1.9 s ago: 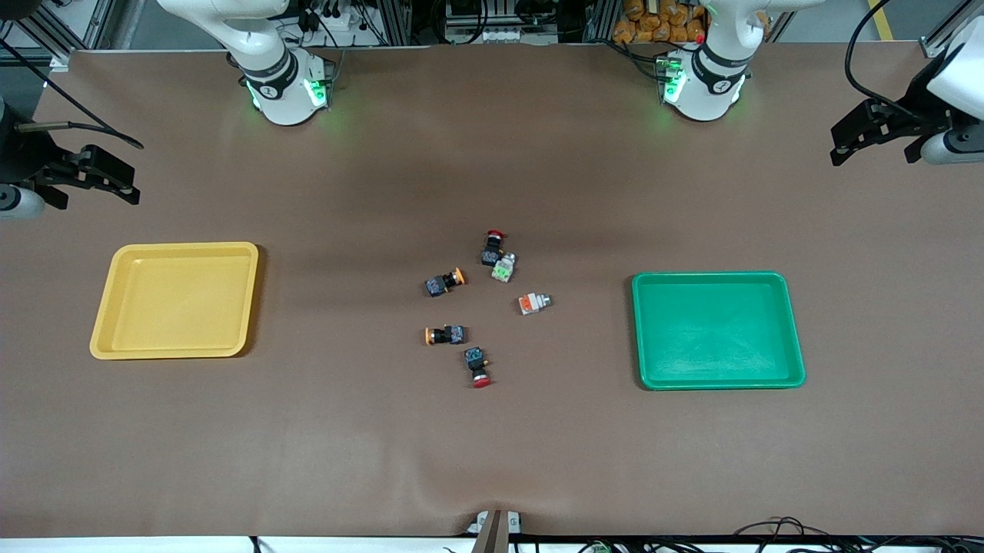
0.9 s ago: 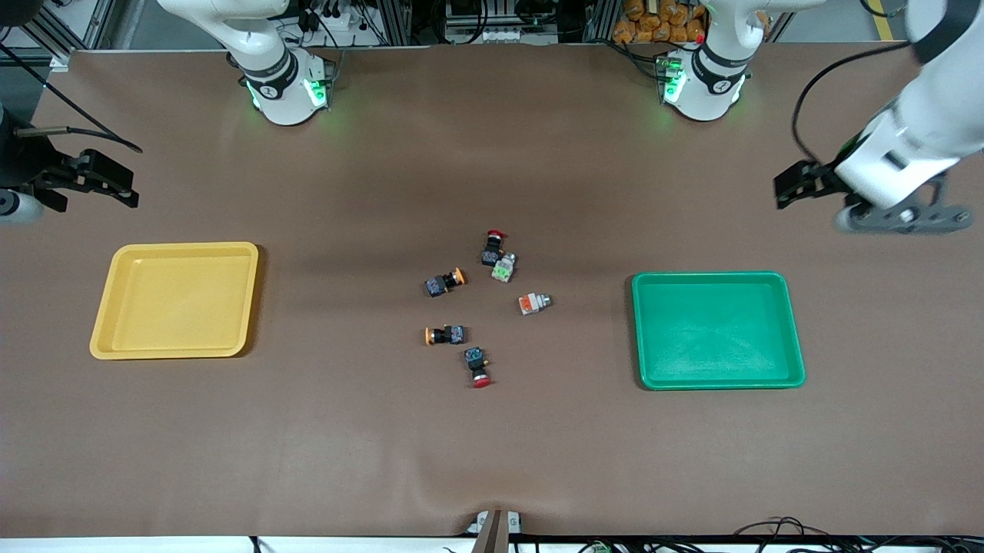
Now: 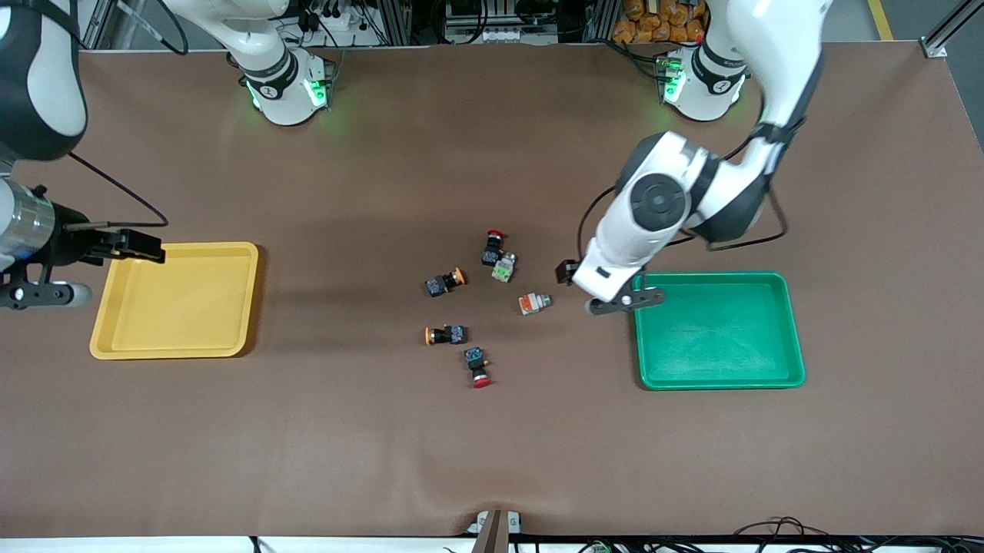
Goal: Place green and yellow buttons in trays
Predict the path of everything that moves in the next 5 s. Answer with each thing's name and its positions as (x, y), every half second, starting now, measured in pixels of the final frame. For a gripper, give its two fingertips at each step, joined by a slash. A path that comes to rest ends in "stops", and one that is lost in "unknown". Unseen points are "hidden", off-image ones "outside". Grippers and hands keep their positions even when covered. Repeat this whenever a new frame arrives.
white button with orange block: (534, 303) (534, 303) hidden hidden hidden hidden hidden hidden hidden (720, 329) (720, 329)
robot's left gripper: (568, 282)/(612, 274) (528, 282)/(569, 275) (513, 297)/(551, 289) (511, 303)/(549, 295) (515, 307)/(545, 300) (557, 319)/(583, 310) (642, 315)/(668, 303) (689, 320)/(715, 309) (713, 332)/(748, 316) (644, 313)/(678, 290) (560, 304)/(585, 273)
robot's right gripper: (104, 260)/(162, 257) (116, 260)/(170, 266) (184, 259)/(231, 275) (248, 257)/(290, 283) (273, 250)/(311, 282) (317, 237)/(353, 270) (345, 245)/(377, 279) (393, 248)/(422, 281) (402, 254)/(430, 286) (416, 259)/(443, 288) (418, 264)/(446, 292)

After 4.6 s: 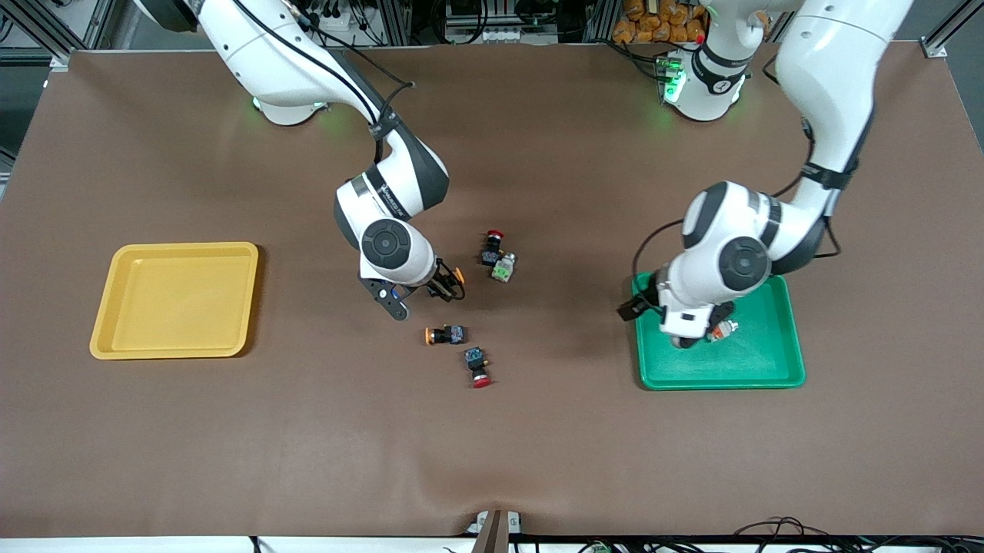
white button with green block: (503, 267) (503, 267) (503, 267) (503, 267) (519, 278) (541, 292) (575, 307) (645, 321) (668, 321) (687, 321) (687, 321)
black button with yellow cap: (444, 283) (444, 283) (441, 281) (436, 277) (400, 273) (350, 269) (300, 266) (249, 266) (203, 269) (161, 273) (143, 283)
robot's left gripper: (622, 310)/(654, 284) (545, 304)/(566, 272) (514, 296)/(530, 261) (499, 284)/(514, 251) (496, 279)/(512, 247) (498, 282)/(508, 260) (573, 317)/(586, 292) (656, 333)/(673, 310) (673, 335)/(697, 306) (701, 316)/(739, 289) (793, 272)/(852, 253)
robot's right gripper: (417, 260)/(445, 288) (419, 265)/(445, 293) (428, 271)/(446, 290) (427, 273)/(441, 288) (386, 266)/(402, 281) (340, 265)/(358, 279) (281, 266)/(302, 279) (237, 270)/(258, 280) (188, 272)/(210, 281) (145, 278)/(166, 282) (131, 287)/(150, 289)

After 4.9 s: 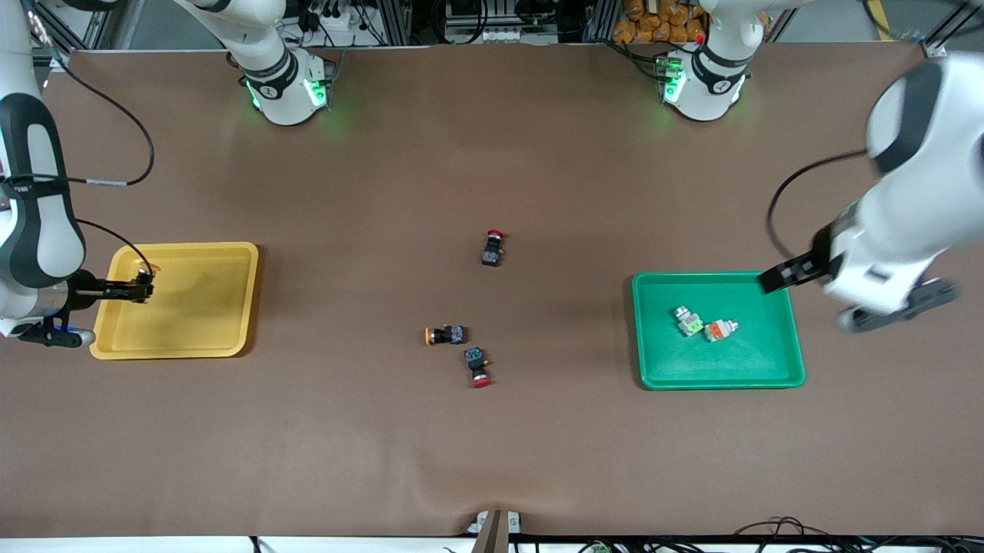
black button with yellow cap: (140, 281) (151, 286) (163, 287) (163, 287) (163, 287) hidden hidden hidden (163, 287) stops
robot's left gripper: (765, 288)/(818, 268) (832, 217)/(900, 206) (855, 209)/(923, 201) (853, 202)/(921, 195) (852, 204)/(919, 196) (848, 203)/(915, 196) (842, 197)/(909, 191) (837, 191)/(904, 185) stops
robot's right gripper: (129, 287)/(149, 289) (140, 291)/(158, 292) (140, 290)/(167, 291) (139, 283)/(172, 287) (159, 272)/(197, 285) (210, 263)/(250, 286) (259, 259)/(294, 292) (299, 271)/(330, 307) (381, 301)/(405, 337) (421, 306)/(440, 341) (433, 313)/(449, 345)

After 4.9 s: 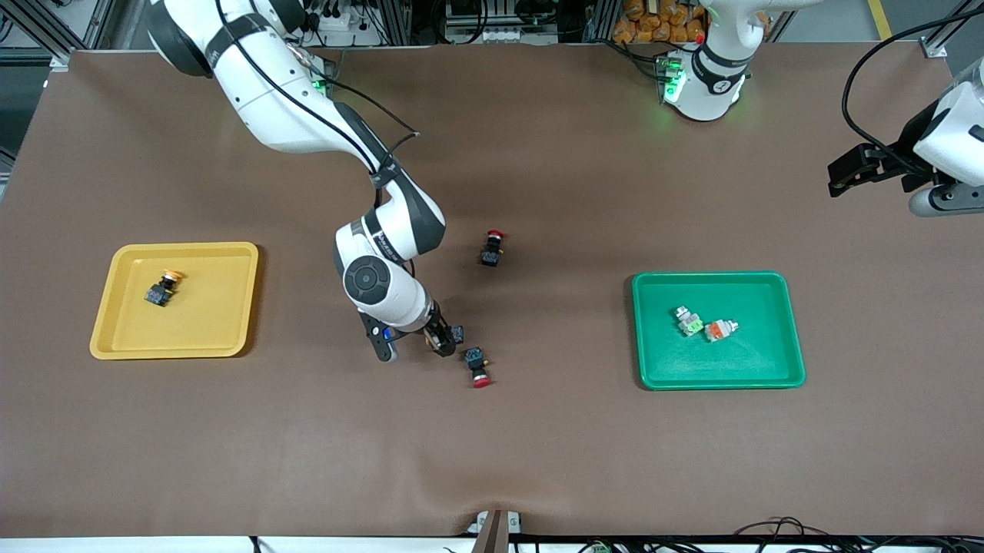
black button with yellow cap: (444, 335) (444, 335) (444, 335) (428, 334) (384, 330) (331, 326) (277, 320) (236, 312) (206, 305) stops
robot's right gripper: (432, 311)/(448, 344) (438, 325)/(448, 346) (440, 330)/(447, 345) (424, 326)/(432, 341) (385, 327)/(396, 342) (324, 323)/(338, 336) (267, 318)/(283, 329) (218, 308)/(235, 315) (189, 302)/(205, 306) (191, 300)/(206, 304) (198, 300)/(216, 304)

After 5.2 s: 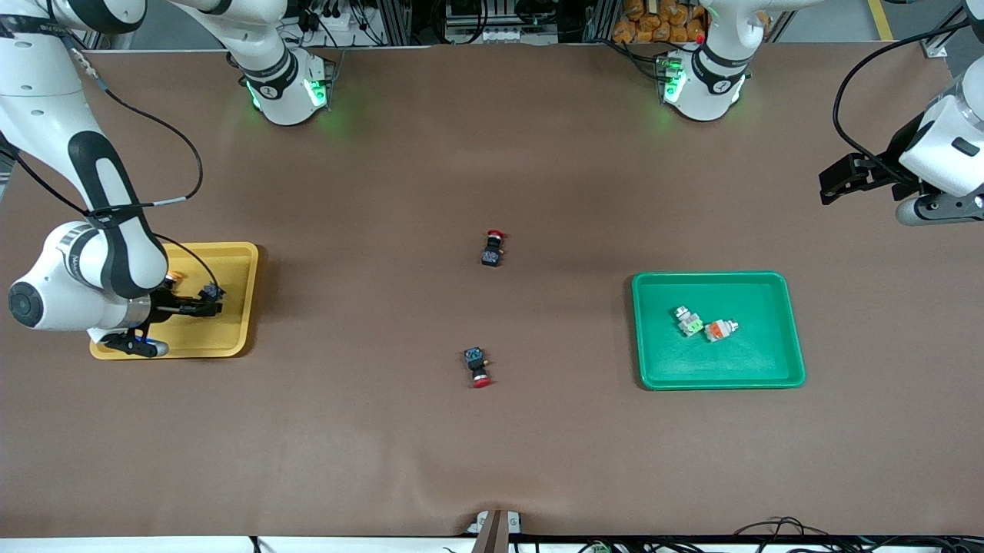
robot's left gripper: (827, 200)/(892, 195) (826, 200)/(891, 195) (826, 200)/(891, 195) (825, 200)/(890, 195) (824, 200)/(889, 195) (824, 200)/(889, 195) (825, 200)/(891, 195) (827, 199)/(892, 194) (827, 199)/(893, 194) (819, 198)/(885, 194) (802, 196)/(868, 192)
robot's right gripper: (190, 302)/(217, 307) (163, 325)/(201, 328) (143, 342)/(189, 340) (106, 310)/(161, 310) (66, 240)/(128, 240) (78, 212)/(141, 211) (83, 200)/(149, 192) (60, 200)/(126, 190) (65, 200)/(132, 190) stops

